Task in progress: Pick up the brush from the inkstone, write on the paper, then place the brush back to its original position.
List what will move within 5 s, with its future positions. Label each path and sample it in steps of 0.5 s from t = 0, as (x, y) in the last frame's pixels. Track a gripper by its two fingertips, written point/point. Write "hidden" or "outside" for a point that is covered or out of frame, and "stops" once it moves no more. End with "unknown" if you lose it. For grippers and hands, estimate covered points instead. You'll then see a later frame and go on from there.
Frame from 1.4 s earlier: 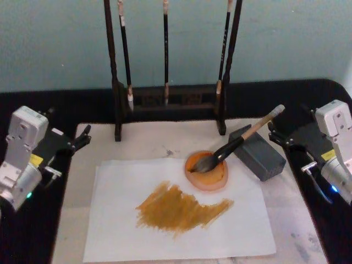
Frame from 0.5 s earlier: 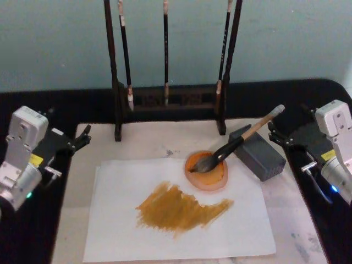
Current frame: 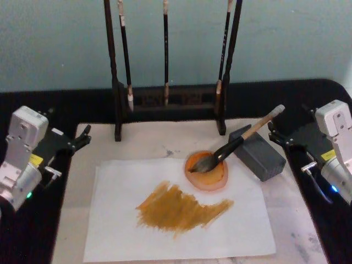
large wooden-handled calligraphy brush: (235, 142) (235, 142) (235, 142) (235, 142) (235, 142) (235, 142) (235, 142) (235, 142) (235, 142) (235, 141) (232, 130)
robot's right gripper: (270, 122)/(301, 104) (270, 122)/(301, 104) (272, 122)/(305, 106) (290, 121)/(310, 131) (288, 113)/(293, 134) (268, 105)/(276, 124) (259, 98)/(268, 116) (259, 99)/(268, 115) (262, 104)/(266, 112) (264, 107)/(265, 110) (262, 91)/(263, 95)

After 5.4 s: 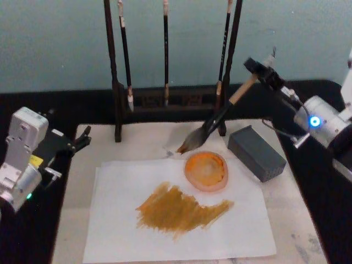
large wooden-handled calligraphy brush: (226, 107) (193, 97) (189, 117) (188, 121) (188, 121) (180, 131) (172, 142) (165, 147) (161, 143) (155, 145) (155, 153)
robot's right gripper: (250, 58)/(252, 61) (185, 45)/(190, 42) (173, 74)/(177, 70) (173, 75)/(177, 71) (173, 75)/(177, 71) (153, 84)/(157, 80) (139, 103)/(142, 98) (147, 106)/(151, 101) (150, 100)/(154, 95) (133, 99)/(137, 94) (131, 110)/(135, 105)

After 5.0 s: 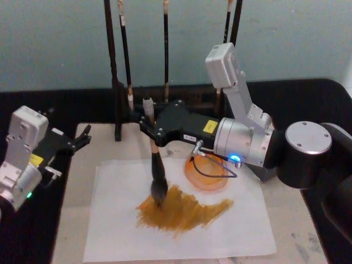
large wooden-handled calligraphy brush: (155, 153) (168, 151) (162, 141) (149, 149) (153, 154) (160, 152) (166, 148) (172, 144) (186, 132) (205, 116) (226, 109)
robot's right gripper: (131, 110)/(135, 105) (140, 112)/(143, 107) (141, 100)/(145, 95) (130, 101)/(133, 97) (127, 113)/(131, 108) (134, 115)/(138, 109) (136, 118)/(139, 112) (137, 114)/(141, 108) (184, 72)/(189, 69) (213, 57)/(219, 54) (238, 50)/(243, 49)

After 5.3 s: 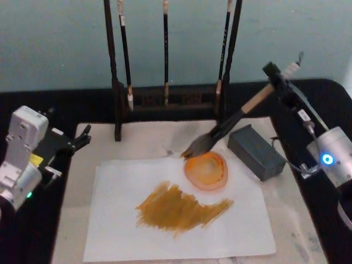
large wooden-handled calligraphy brush: (241, 113) (245, 130) (239, 132) (236, 134) (237, 137) (238, 138) (238, 139) stops
robot's right gripper: (270, 63)/(273, 64) (273, 82)/(275, 84) (267, 88)/(269, 90) (261, 91)/(262, 94) (261, 95)/(263, 97) (265, 101)/(267, 104) (266, 102)/(267, 105) (266, 102)/(267, 105) (264, 99)/(268, 106) (261, 95)/(270, 110) (263, 97)/(272, 114)

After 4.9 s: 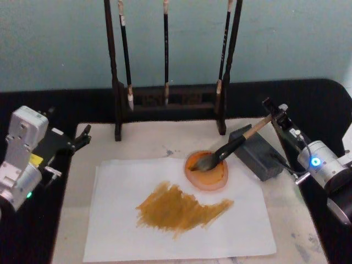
robot's right gripper: (261, 95)/(271, 112) (274, 107)/(288, 125) (254, 99)/(289, 91) (248, 125)/(282, 116) stops

